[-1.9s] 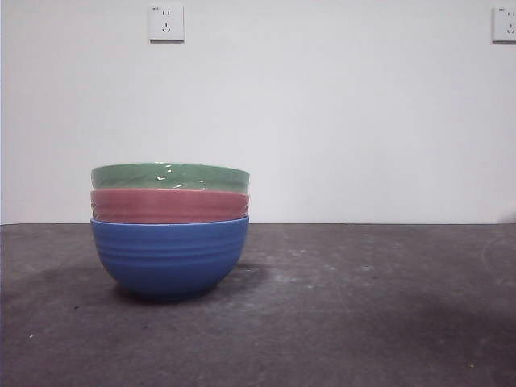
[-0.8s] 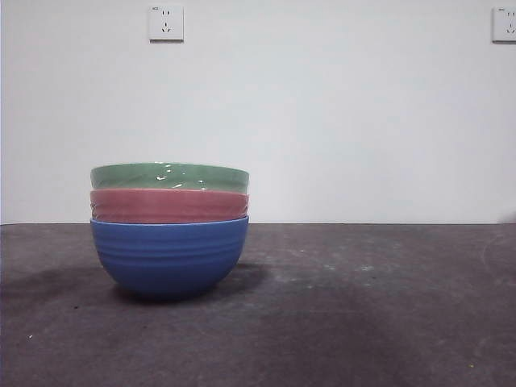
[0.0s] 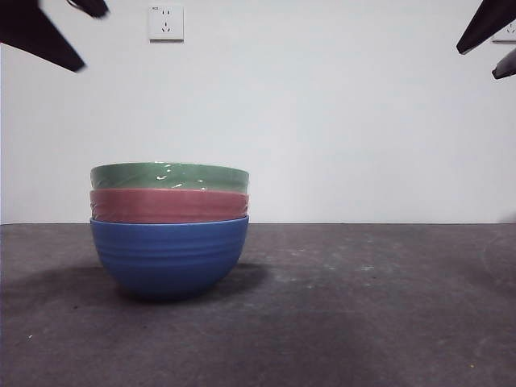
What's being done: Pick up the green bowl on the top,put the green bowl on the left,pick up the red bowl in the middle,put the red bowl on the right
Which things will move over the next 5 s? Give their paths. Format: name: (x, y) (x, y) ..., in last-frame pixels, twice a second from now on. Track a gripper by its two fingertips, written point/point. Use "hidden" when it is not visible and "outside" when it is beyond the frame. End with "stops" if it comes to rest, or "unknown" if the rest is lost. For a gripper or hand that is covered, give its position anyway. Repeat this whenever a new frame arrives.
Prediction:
green bowl: (170, 206) (170, 205) (166, 187) (153, 114) (311, 26) (360, 289) (365, 293) stops
red bowl: (169, 231) (169, 230) (170, 228) (171, 231) (171, 231) (171, 231) (171, 231) (171, 231) (171, 231) (171, 231) (174, 214)
left gripper: (81, 69)/(104, 14) (183, 177)/(177, 170) (167, 166)/(165, 159) (169, 89)/(166, 82) outside (385, 274)/(379, 261) (322, 125)/(362, 103) outside outside outside outside
right gripper: (460, 51)/(494, 76) (460, 51)/(495, 76) (460, 51)/(495, 76) (459, 49)/(493, 74) (459, 49)/(493, 74) (459, 49)/(493, 73) (455, 39)/(489, 64) (350, 14)/(386, 51) (176, 76)/(217, 101) (131, 182)/(147, 186) (135, 178)/(144, 179)

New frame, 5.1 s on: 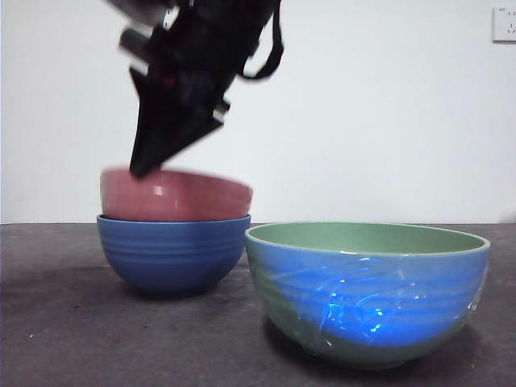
red bowl: (175, 212) (348, 98) (352, 218) (352, 240) stops
right gripper: (136, 175)/(145, 176) (305, 62)/(312, 62) (305, 188)/(312, 188) (291, 120)/(323, 123) outside outside outside outside outside outside outside

